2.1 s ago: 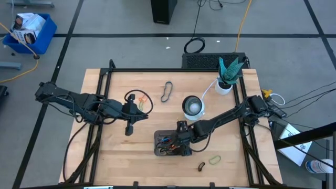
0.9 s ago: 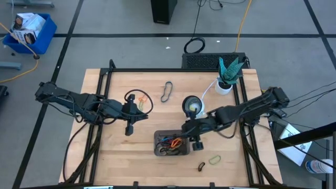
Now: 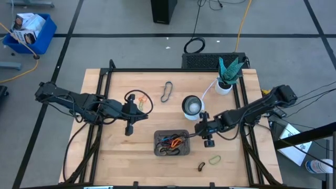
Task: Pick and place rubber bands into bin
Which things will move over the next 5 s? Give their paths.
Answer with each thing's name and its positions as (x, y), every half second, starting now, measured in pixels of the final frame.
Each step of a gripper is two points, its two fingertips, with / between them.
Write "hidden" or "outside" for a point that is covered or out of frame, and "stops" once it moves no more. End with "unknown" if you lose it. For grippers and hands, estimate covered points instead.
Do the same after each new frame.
black rubber band: hidden hidden hidden hidden hidden hidden hidden (196, 131) (191, 134) (182, 140) (174, 145)
robot's right gripper: (198, 135)/(198, 131) (198, 132)/(198, 128) (197, 131)/(197, 128) (197, 131)/(197, 127) (196, 131)/(196, 128) (199, 134)/(198, 130) (198, 133)/(198, 130) (198, 131)/(198, 131) (191, 128)/(191, 128) (181, 127)/(181, 127) (178, 139)/(178, 139)

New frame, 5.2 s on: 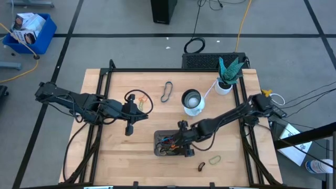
robot's right gripper: (178, 141)/(178, 141) (178, 142)/(178, 141) (180, 143)/(179, 138) (191, 140)/(190, 135) (211, 154)/(210, 149) (215, 158)/(214, 154) (215, 157)/(215, 153) (215, 160)/(214, 156) (214, 158)/(213, 156) (213, 157)/(213, 156) (212, 156)/(212, 156)

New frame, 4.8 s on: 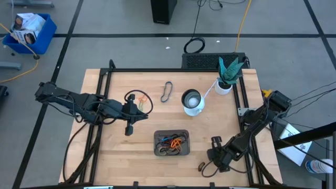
robot's right gripper: (213, 157)/(213, 157) (213, 156)/(213, 156) (222, 157)/(223, 154) (220, 159)/(223, 154) (217, 159)/(220, 153) (218, 157)/(221, 152) (217, 158)/(221, 153) (217, 157)/(220, 152) (218, 156)/(221, 151) (219, 155)/(221, 152) (221, 153)/(221, 153)

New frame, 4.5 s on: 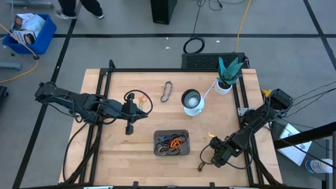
green rubber band: hidden hidden (206, 150) (198, 128) (177, 136) (172, 144) stops
robot's right gripper: (219, 155)/(221, 152) (221, 153)/(221, 153) (209, 146)/(209, 146) (198, 121)/(198, 121) (177, 128)/(177, 128) (173, 137)/(173, 137) (173, 140)/(173, 140) (173, 142)/(173, 139) (173, 140)/(173, 135) (194, 155)/(192, 150) (203, 164)/(199, 160)

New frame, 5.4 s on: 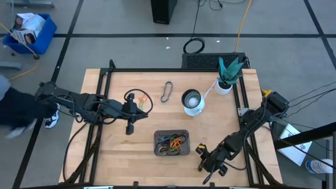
dark brown rubber band: (202, 166) (202, 166) (201, 166) (201, 166) (201, 166) (180, 147) (172, 144) (171, 148) stops
robot's right gripper: (205, 167)/(201, 164) (203, 169)/(200, 165) (203, 169)/(200, 165) (203, 169)/(200, 165) (200, 165)/(200, 165) (181, 139)/(181, 139) (174, 139)/(174, 139) (175, 143)/(175, 142) (176, 145)/(174, 139) (183, 135)/(183, 126) (195, 133)/(194, 124)

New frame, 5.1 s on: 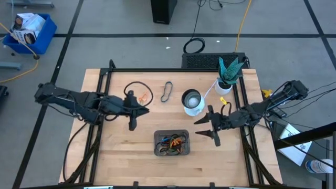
robot's left gripper: (149, 110)/(150, 112) (138, 93)/(139, 94) (139, 101)/(140, 102) (137, 102)/(138, 103) (135, 102)/(140, 105) (135, 101)/(141, 103) (136, 105)/(142, 108) (138, 107)/(143, 110) (140, 108)/(140, 108) (141, 108)/(141, 108) (153, 109)/(153, 109)

